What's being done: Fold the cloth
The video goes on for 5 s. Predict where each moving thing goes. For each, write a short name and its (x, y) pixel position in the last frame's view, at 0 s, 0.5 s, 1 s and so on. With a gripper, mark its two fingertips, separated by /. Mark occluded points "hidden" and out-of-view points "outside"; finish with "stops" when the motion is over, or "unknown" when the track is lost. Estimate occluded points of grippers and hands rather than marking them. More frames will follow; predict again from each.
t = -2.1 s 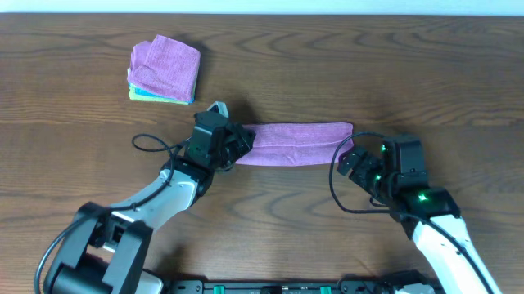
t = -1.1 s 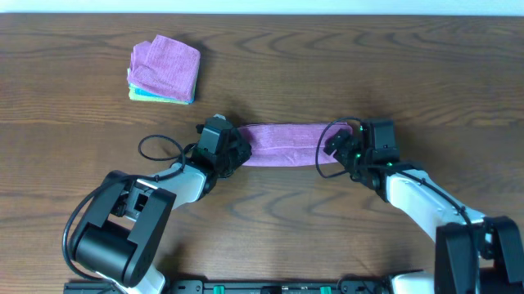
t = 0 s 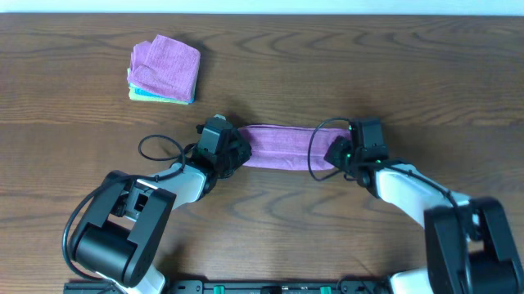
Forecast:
purple cloth: (294, 148) (287, 149) (278, 147) (269, 144) (264, 143) (262, 144) (261, 144) (258, 142) stops
robot's left gripper: (249, 147)/(249, 147) (249, 148)/(250, 147) (248, 148)/(249, 147) (239, 139)/(239, 139) (207, 134)/(208, 133) (204, 134)/(204, 134) (203, 135)/(204, 135) (203, 135)/(204, 134) (191, 132)/(197, 128) (191, 146)/(215, 129) (208, 171)/(225, 154)
robot's right gripper: (334, 151)/(334, 151) (316, 148)/(316, 148) (297, 137)/(297, 137) (276, 134)/(276, 134) (262, 133)/(262, 133) (256, 136)/(256, 136) (245, 133)/(251, 132) (226, 142)/(245, 139) (213, 149)/(246, 141) (271, 147)/(310, 143) (374, 231)/(416, 221)

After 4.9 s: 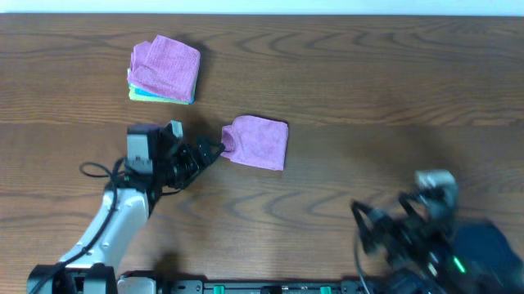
purple cloth: (256, 142) (256, 142) (256, 142) (258, 142) (262, 138) (261, 114) (227, 55) (190, 47) (175, 45) (175, 48) (175, 51)
robot's left gripper: (204, 165)/(224, 147) (219, 171)/(237, 155) (224, 164)/(239, 145) (240, 160)/(255, 141) (247, 148)/(251, 143) (250, 121)/(251, 121) (215, 38)/(215, 38) (176, 35)/(176, 35) (168, 45)/(169, 44) (165, 46)/(165, 45) (165, 52)/(166, 51)
robot's right gripper: (356, 208)/(400, 199) (390, 243)/(433, 234) stops

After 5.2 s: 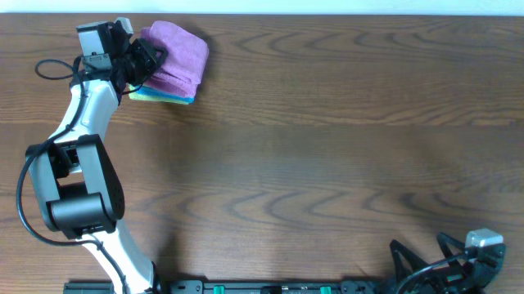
robot's left gripper: (163, 53)/(165, 51) (143, 62)/(155, 47) (128, 59)/(145, 41) (115, 70)/(138, 47) (112, 61)/(141, 42) (148, 81)/(183, 70) (135, 131)/(177, 129) (128, 191)/(168, 187) (121, 189)/(163, 186) stops
robot's right gripper: (392, 241)/(436, 234) (392, 241)/(436, 234) (392, 241)/(436, 234) (392, 241)/(436, 234) (392, 241)/(436, 234) (392, 241)/(436, 234) (392, 241)/(435, 234) (392, 241)/(435, 234) (392, 241)/(435, 234) (392, 241)/(435, 234) (386, 195)/(433, 199)

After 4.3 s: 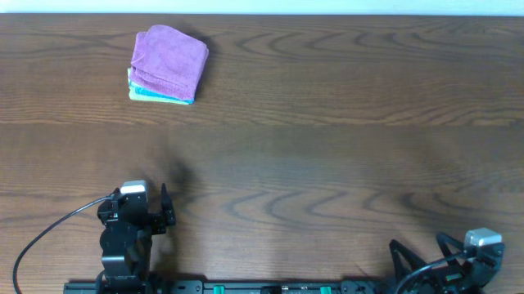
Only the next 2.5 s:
robot's right gripper: (392, 241)/(435, 234) (396, 226)/(440, 223) (389, 175)/(435, 185) (379, 184)/(422, 192) stops

